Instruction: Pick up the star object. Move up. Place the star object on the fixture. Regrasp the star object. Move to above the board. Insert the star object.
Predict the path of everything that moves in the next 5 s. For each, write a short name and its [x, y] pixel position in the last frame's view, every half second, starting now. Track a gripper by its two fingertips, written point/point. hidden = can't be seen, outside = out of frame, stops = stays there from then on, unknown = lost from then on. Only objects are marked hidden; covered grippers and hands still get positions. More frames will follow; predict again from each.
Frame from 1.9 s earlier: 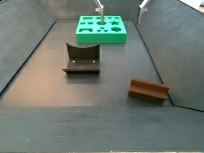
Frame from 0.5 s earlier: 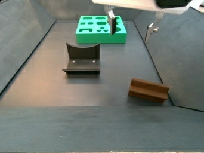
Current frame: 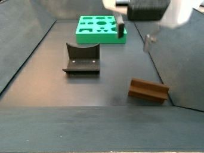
brown star-shaped peg: [149, 90] [149, 90] [149, 90] [149, 90] [149, 90] [149, 90] [149, 89] [149, 88] [151, 85] [153, 83] [155, 75]
gripper: [120, 37]/[144, 48] [131, 49]/[155, 64] [141, 63]/[158, 80] [141, 69]/[154, 87] [141, 72]/[144, 89] [140, 76]/[142, 94] [140, 78]/[141, 95] [134, 82]/[134, 93] [133, 83]/[133, 91] [135, 80]/[135, 88] [136, 71]/[136, 79]

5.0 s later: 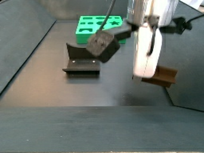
brown star-shaped peg: [155, 75] [159, 64] [158, 48] [150, 26] [136, 7] [118, 1] [102, 4] [89, 9] [82, 9] [81, 14] [82, 23]
gripper: [136, 71]/[136, 79] [138, 62]/[138, 69] [142, 48]/[142, 55] [140, 31]/[142, 37] [116, 8]/[121, 12] [102, 2]/[110, 5] [91, 7]/[101, 9] [79, 19]/[92, 22] [73, 19]/[87, 20] [74, 20]/[88, 19] [77, 35]/[89, 35]

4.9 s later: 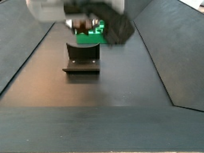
brown star-shaped peg: [82, 23] hidden hidden hidden [79, 50] stops
gripper: [77, 31]/[89, 31] [78, 48]/[89, 48] [78, 62]/[88, 62] [70, 63]/[93, 63] [67, 50]/[92, 49] [65, 36]/[91, 35] [66, 12]/[93, 10] [67, 6]/[93, 3] [66, 7]/[93, 4] [66, 6]/[94, 4] [66, 5]/[95, 4]

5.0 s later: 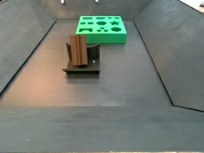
brown star-shaped peg: [79, 50] [79, 50] [79, 51] [80, 52] [81, 53] [81, 46] [77, 28] [72, 9] [70, 1] hidden hidden
gripper: [66, 5]/[95, 4] [66, 4]/[95, 2] [69, 21]/[96, 18] [72, 39]/[97, 36] [73, 51]/[96, 49] [77, 46]/[87, 45] [72, 28]/[83, 28] [68, 6]/[80, 7] outside outside outside

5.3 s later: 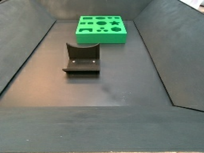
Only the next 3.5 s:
brown star-shaped peg: hidden hidden hidden hidden hidden [113, 4] [113, 9] [115, 13]
gripper: outside outside outside outside outside outside [111, 6]/[117, 7] [113, 8]/[120, 9]

